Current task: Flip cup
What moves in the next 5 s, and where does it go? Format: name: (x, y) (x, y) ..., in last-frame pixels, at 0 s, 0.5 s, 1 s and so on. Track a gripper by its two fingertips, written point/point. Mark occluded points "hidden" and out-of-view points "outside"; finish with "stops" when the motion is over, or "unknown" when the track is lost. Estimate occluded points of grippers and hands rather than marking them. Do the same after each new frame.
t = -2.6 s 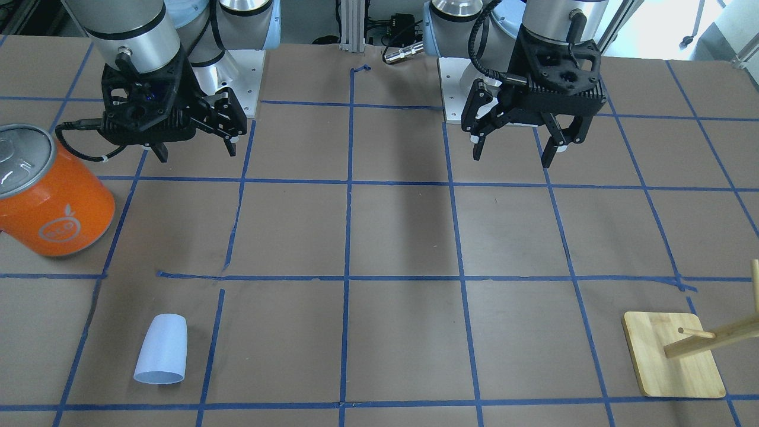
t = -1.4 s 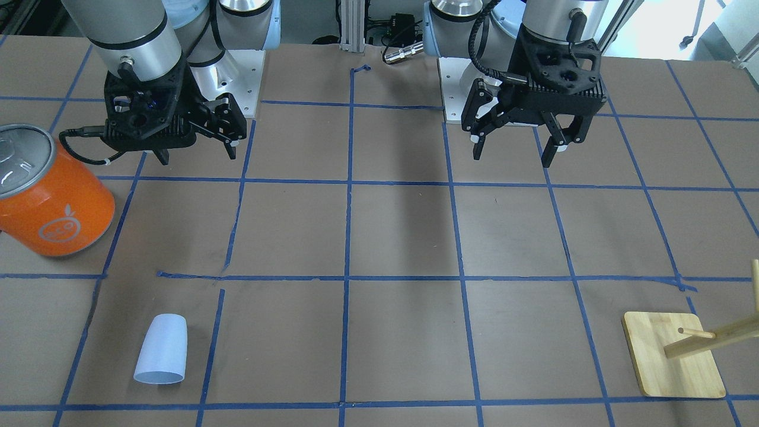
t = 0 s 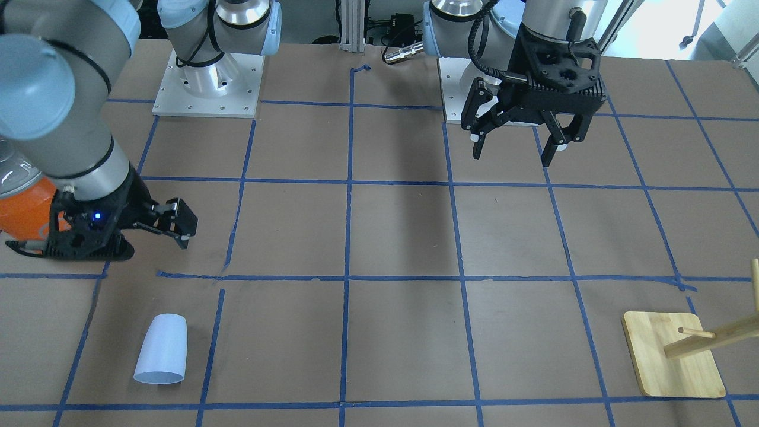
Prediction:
light blue cup: (163, 349) (163, 349) (163, 349) (163, 349) (167, 350) (174, 351) (263, 339) (370, 306) (399, 280) stops
robot's right gripper: (183, 260)/(125, 260) (187, 320)/(133, 320) (193, 338)/(141, 338) (196, 345)/(147, 345) (186, 350)/(140, 348) (200, 351)/(159, 352) (298, 333)/(259, 352) (377, 292)/(361, 320) (398, 272)/(399, 299) stops

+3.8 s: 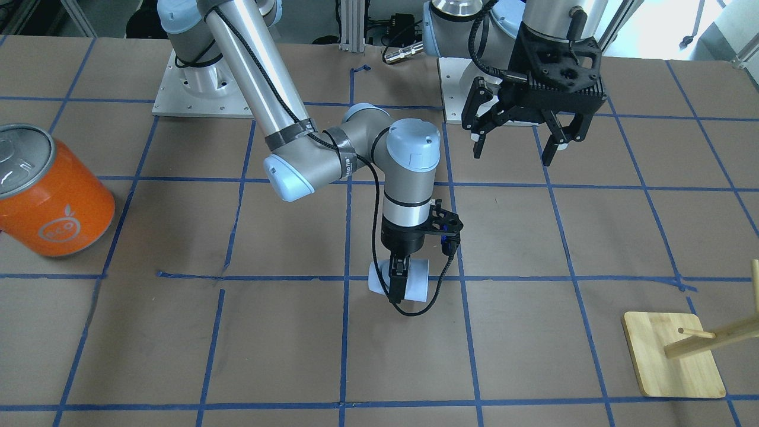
robot's left gripper: (541, 163)/(477, 156) (540, 163)/(477, 156) (540, 163)/(477, 156) (541, 164)/(478, 157) (541, 164)/(477, 158) (542, 164)/(478, 158) (542, 164)/(478, 158) (542, 164)/(478, 158) (541, 165)/(478, 158) (541, 171)/(480, 165) (512, 207)/(460, 200)
robot's right gripper: (397, 274)/(394, 301) (397, 271)/(401, 298) (395, 273)/(401, 300) (397, 270)/(404, 303) (396, 273)/(403, 307) (398, 276)/(407, 310) (352, 275)/(352, 314) (248, 295)/(221, 340) (177, 261)/(119, 294) (160, 197)/(94, 204) (169, 169)/(106, 171)

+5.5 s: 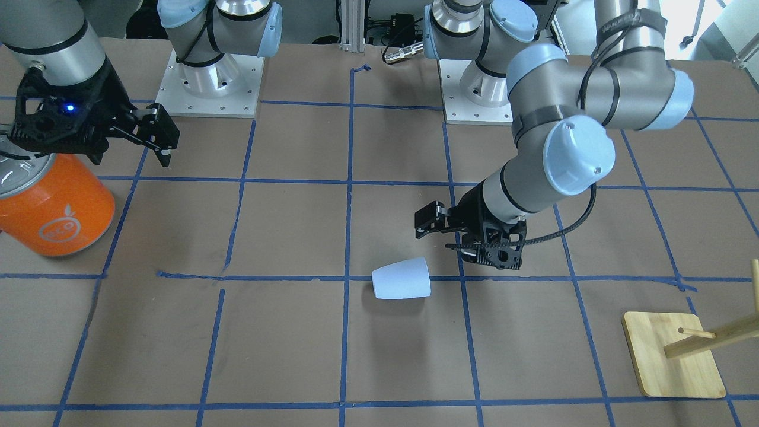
light blue cup: (401, 280) (401, 280) (398, 281) (396, 280) (412, 285) (493, 330) (528, 345) (550, 353) stops
robot's left gripper: (457, 241)/(414, 234) (422, 265)/(385, 258) (420, 271)/(389, 266) (394, 272)/(385, 271) (386, 280)/(384, 281) (466, 320)/(463, 320) (527, 340)/(525, 340) (537, 344)/(532, 344) (577, 337)/(529, 331) (591, 251)/(529, 243) (564, 162)/(505, 156)
robot's right gripper: (167, 163)/(104, 161) (194, 154)/(132, 150) stops

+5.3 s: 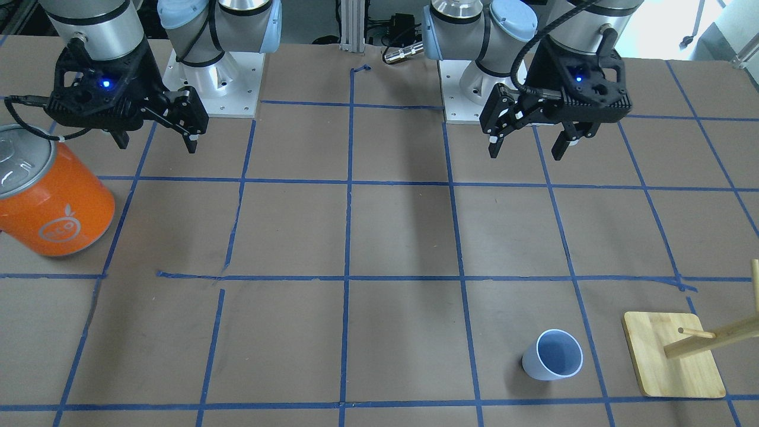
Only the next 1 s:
robot's left gripper: (548, 156)/(490, 155) (536, 149)/(477, 148) (530, 146)/(473, 146)

